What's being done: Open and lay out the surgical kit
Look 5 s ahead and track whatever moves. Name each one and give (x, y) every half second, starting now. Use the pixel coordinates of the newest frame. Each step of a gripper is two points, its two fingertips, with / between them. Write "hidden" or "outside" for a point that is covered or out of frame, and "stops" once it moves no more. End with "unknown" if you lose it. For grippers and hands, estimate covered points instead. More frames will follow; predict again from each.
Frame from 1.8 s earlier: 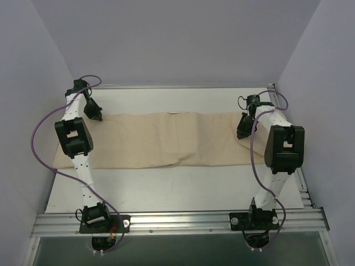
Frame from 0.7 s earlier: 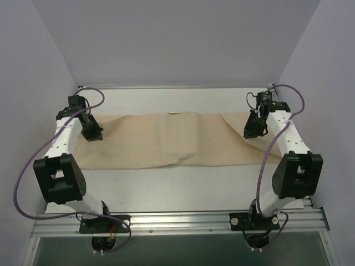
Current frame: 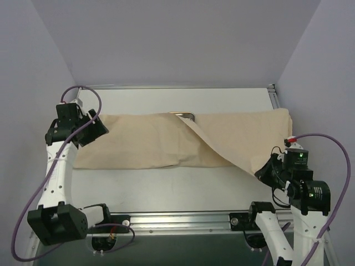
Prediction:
beige cloth wrap: (182, 141) (183, 143) (183, 144) (183, 144) (182, 144) (182, 144) (181, 145) (184, 153) (187, 160) stops
robot's left gripper: (95, 138)/(108, 130) (135, 135)/(147, 126) (160, 114)/(170, 103) (165, 120)/(176, 111) (156, 114)/(170, 107) (159, 122)/(172, 112) (164, 123)/(164, 123) (140, 163)/(140, 163) (126, 183)/(137, 180) (133, 126)/(149, 124) (130, 135)/(144, 134)
robot's right gripper: (256, 174)/(256, 174) (252, 185)/(252, 185) (251, 187)/(251, 187) (254, 184)/(254, 184) (254, 181)/(254, 181) (255, 178)/(255, 178) (260, 172)/(260, 172) (263, 173)/(263, 173) (248, 156)/(264, 162) (231, 125)/(247, 130) (225, 134)/(241, 138)

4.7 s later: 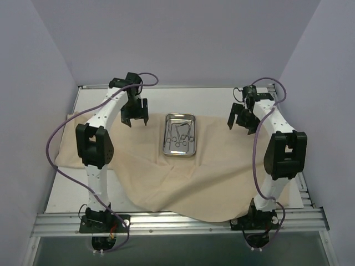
beige cloth wrap: (189, 161) (189, 158) (190, 154) (191, 145) (190, 141) (190, 141) (190, 141) (189, 143) (182, 147) (178, 150) (177, 151)
steel tray of surgical instruments: (180, 135) (180, 131) (181, 127) (184, 118) (185, 114) stops
robot's left gripper: (131, 127)/(146, 125) (131, 136)/(143, 135) (134, 133)/(144, 130) (144, 116)/(150, 110) (123, 106)/(133, 99) (109, 113)/(122, 107) (112, 124)/(117, 122) (101, 151)/(101, 151) (86, 172)/(98, 160) (96, 141)/(108, 131) (115, 143)/(123, 135)
robot's right gripper: (231, 129)/(247, 134) (222, 137)/(238, 140) (219, 124)/(234, 127) (221, 110)/(235, 112) (220, 107)/(234, 111) (213, 100)/(229, 104) (218, 111)/(234, 115) (214, 113)/(231, 117) (208, 136)/(225, 139) (223, 151)/(239, 155) (250, 167)/(264, 175)

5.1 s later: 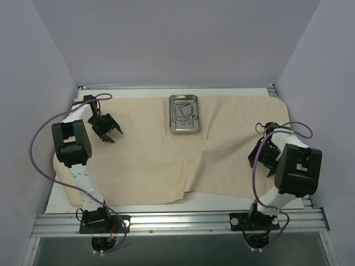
beige cloth wrap: (176, 151) (178, 152) (179, 153) (180, 154) (180, 154) (180, 154) (186, 152) (194, 149) (191, 149) (190, 149) (186, 150)
robot's left gripper: (114, 142)/(123, 133) (100, 134)/(111, 125) (99, 136)/(109, 128) (84, 152)/(96, 140) (77, 166)/(86, 154) (89, 163)/(95, 155) (98, 145)/(98, 145) (125, 132)/(136, 130) (90, 117)/(97, 114) (105, 137)/(105, 137) (98, 160)/(98, 160)
robot's right gripper: (253, 168)/(267, 176) (233, 147)/(244, 153) (253, 163)/(264, 172) (217, 130)/(233, 135) (202, 138)/(217, 140) (203, 140)/(219, 142) (208, 138)/(223, 140) (210, 138)/(225, 140) stops

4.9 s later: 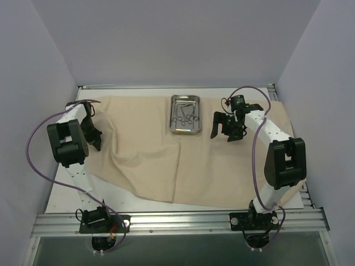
beige cloth wrap: (188, 149) (179, 152) (179, 152) stops
robot's left gripper: (99, 150)/(99, 150) (84, 151)/(84, 151) (110, 139)/(111, 138) (122, 136)/(123, 135) (126, 132)/(127, 132) (120, 132)/(126, 128) (109, 132)/(118, 128) (106, 136)/(114, 131) (105, 136)/(112, 131) (112, 138)/(119, 133) (114, 143)/(121, 137)
robot's right gripper: (212, 138)/(227, 141) (212, 138)/(227, 141) (232, 143)/(246, 149) (266, 164)/(269, 165) (270, 180)/(270, 180) (255, 122)/(266, 127) (232, 127)/(247, 130) (228, 120)/(243, 121) (236, 119)/(251, 120) (273, 152)/(273, 152) (276, 158)/(276, 158)

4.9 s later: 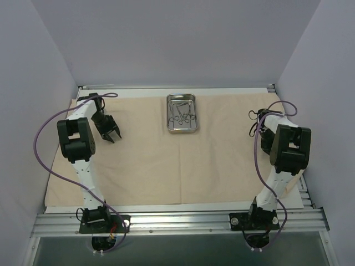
robot's left gripper: (114, 142)/(121, 137) (115, 143)/(121, 138) (115, 143)/(122, 138) (117, 145)/(125, 139) (121, 137)/(130, 132) (119, 146)/(129, 141) (119, 148)/(129, 143) (116, 149)/(126, 144) (104, 153)/(113, 148) (101, 147)/(112, 141) (104, 160)/(113, 154)
robot's right gripper: (275, 158)/(275, 158) (284, 166)/(284, 166) (311, 184)/(311, 184) (266, 120)/(283, 121) (212, 109)/(229, 109) (196, 109)/(209, 109) (192, 115)/(202, 115) (192, 118)/(197, 118) (190, 118)/(201, 117) (209, 114)/(225, 114) (220, 146)/(235, 148)

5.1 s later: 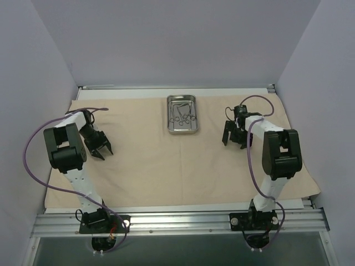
steel tray of surgical instruments: (183, 114) (183, 114) (183, 114) (183, 114) (176, 110) (158, 148) (153, 157) (150, 161) stops
robot's left gripper: (104, 160)/(113, 154) (98, 151)/(108, 144) (109, 137)/(120, 131) (112, 136)/(121, 130) (111, 137)/(121, 132) (114, 140)/(123, 134) (132, 148)/(141, 142) (140, 151)/(149, 147) (142, 153)/(149, 150) (144, 155)/(150, 153) (147, 155)/(148, 154)
robot's right gripper: (226, 145)/(241, 148) (206, 113)/(222, 115) (194, 113)/(207, 114) (196, 114)/(198, 114) (188, 108)/(188, 108) (171, 141)/(171, 141) (165, 151)/(166, 151) (161, 146)/(172, 143) (200, 119)/(212, 119) (207, 123)/(219, 124) (209, 123)/(220, 124)

